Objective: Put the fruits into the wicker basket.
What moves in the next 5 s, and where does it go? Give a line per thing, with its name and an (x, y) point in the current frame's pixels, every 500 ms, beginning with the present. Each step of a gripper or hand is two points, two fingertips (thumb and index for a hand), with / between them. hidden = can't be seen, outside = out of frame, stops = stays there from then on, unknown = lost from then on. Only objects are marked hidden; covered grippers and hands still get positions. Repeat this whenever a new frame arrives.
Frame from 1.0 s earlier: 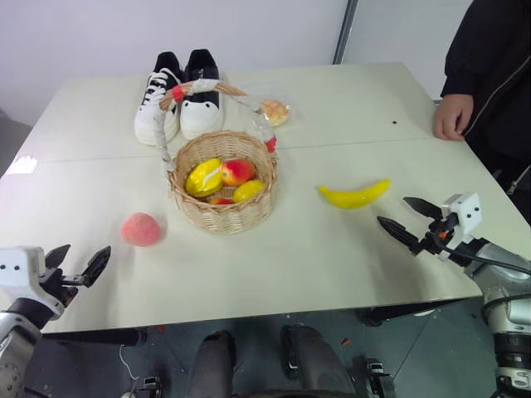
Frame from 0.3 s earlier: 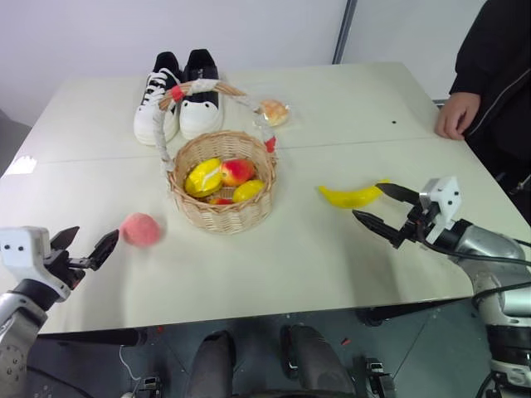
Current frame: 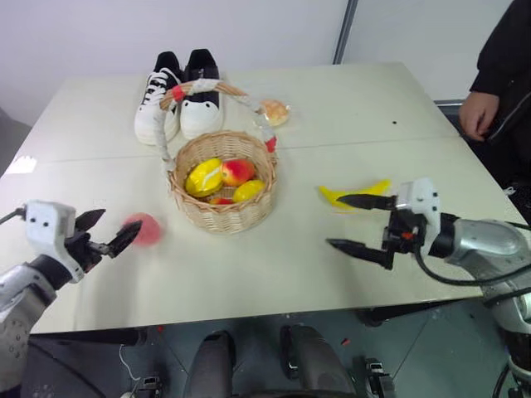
pink peach: (140, 230) (140, 230) (135, 231) (165, 183) (207, 186) (200, 187) (198, 188) (200, 187) (200, 187) (197, 188) (250, 166)
yellow banana: (354, 197) (354, 197) (354, 197) (354, 197) (354, 197) (354, 197) (349, 191) (222, 161) (207, 158) (213, 180) (265, 160)
wicker basket with fruit: (222, 174) (222, 174) (222, 174) (222, 174) (222, 174) (222, 174) (222, 174) (222, 174) (222, 174) (222, 174) (277, 159)
left gripper: (105, 209)/(142, 221) (124, 216)/(156, 230) (124, 220)/(152, 231) (153, 167)/(184, 188) (206, 158)/(231, 189) (222, 184)/(241, 219) (200, 185)/(222, 217) (149, 184)/(175, 208) (150, 182)/(178, 206) (158, 171)/(187, 197) (175, 167)/(202, 192)
right gripper: (336, 199)/(325, 240) (290, 208)/(285, 260) (284, 199)/(276, 250) (307, 182)/(296, 227) (336, 173)/(318, 211) (358, 180)/(349, 212) (355, 188)/(353, 201) (237, 163)/(230, 182) (217, 153)/(209, 172) (266, 145)/(248, 178) (325, 135)/(311, 158)
human hand: (480, 134)/(483, 141) (516, 143)/(516, 148) outside outside outside (519, 109)/(515, 116) (518, 110)/(513, 117) (519, 109)/(514, 115) (516, 109)/(511, 115) (509, 109)/(504, 115) (512, 107)/(507, 113)

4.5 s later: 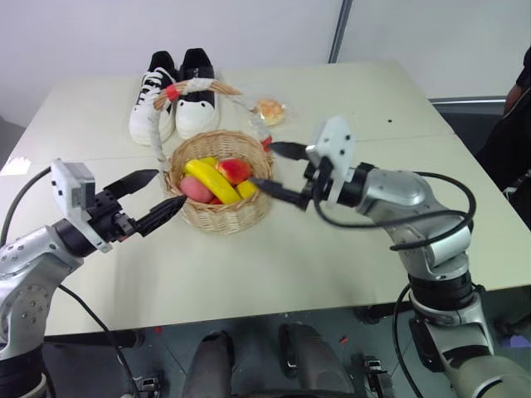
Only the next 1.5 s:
pink peach: (197, 188) (250, 166) (303, 143) (349, 125)
yellow banana: (213, 180) (265, 160) (318, 141) (363, 128)
wicker basket with fruit: (222, 174) (277, 159) (332, 143) (379, 134)
left gripper: (158, 171)/(187, 197) (175, 167)/(202, 192) (191, 163)/(216, 188) (209, 158)/(233, 185)
right gripper: (266, 145)/(248, 178) (325, 135)/(311, 158) (384, 125)/(374, 137) (430, 120)/(423, 124)

